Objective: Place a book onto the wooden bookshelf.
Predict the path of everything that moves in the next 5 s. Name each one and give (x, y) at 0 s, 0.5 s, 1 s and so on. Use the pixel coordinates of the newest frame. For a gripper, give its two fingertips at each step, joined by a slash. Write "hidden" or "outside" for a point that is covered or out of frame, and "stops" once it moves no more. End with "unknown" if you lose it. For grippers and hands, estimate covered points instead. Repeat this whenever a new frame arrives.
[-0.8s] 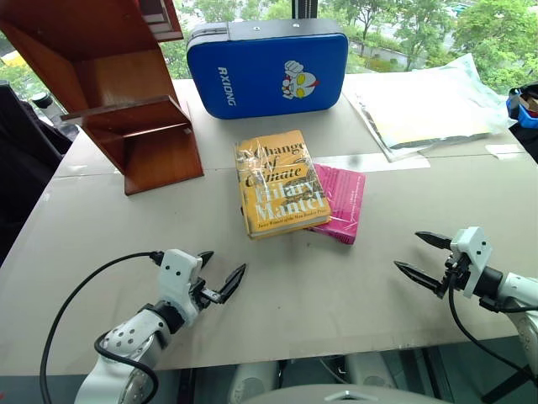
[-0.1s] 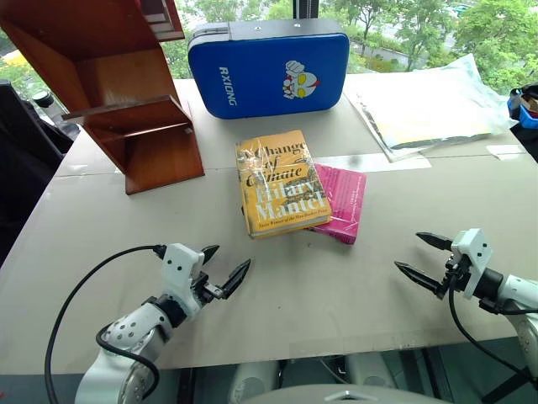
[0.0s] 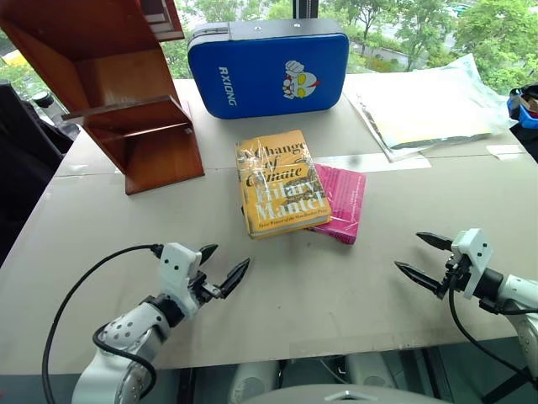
yellow hardcover book: (281, 183) (277, 184) (270, 185) (260, 188) (252, 194) (245, 199) (253, 198) (262, 193) (288, 139) (234, 22) (131, 73)
left gripper: (218, 245)/(250, 258) (177, 212)/(203, 236) (168, 209)/(193, 237) (160, 208)/(183, 238) (177, 227)/(199, 250) (193, 246)/(215, 261) (231, 231)/(243, 230) (255, 218)/(260, 209) (282, 193)/(291, 186) (204, 25)/(215, 45) (129, 61)/(133, 87)
right gripper: (415, 234)/(394, 262) (409, 161)/(381, 183) (347, 150)/(332, 164) (287, 144)/(282, 151) (298, 133)/(291, 141) (308, 121)/(300, 131) (362, 174)/(347, 207) (394, 211)/(377, 253) (398, 179)/(378, 218) (400, 104)/(382, 141) (390, 71)/(376, 106)

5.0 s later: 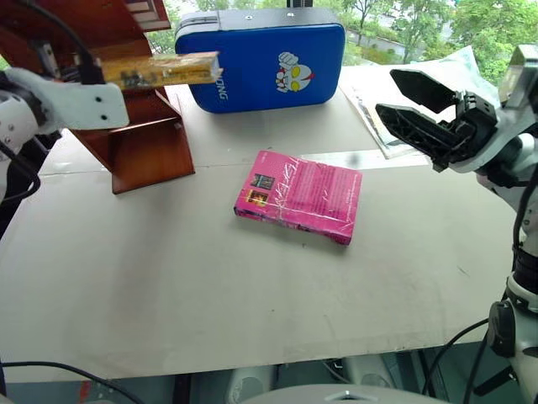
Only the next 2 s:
yellow hardcover book: (131, 73) (114, 79) (108, 82) (115, 81) (113, 83)
left gripper: (129, 61)/(133, 87) (115, 66)/(120, 93) (93, 61)/(103, 97) (134, 88)/(172, 126) (216, 161)/(247, 193)
right gripper: (390, 71)/(376, 106) (385, 76)/(370, 109) (382, 81)/(368, 113) (385, 111)/(369, 144) (396, 166)/(375, 198)

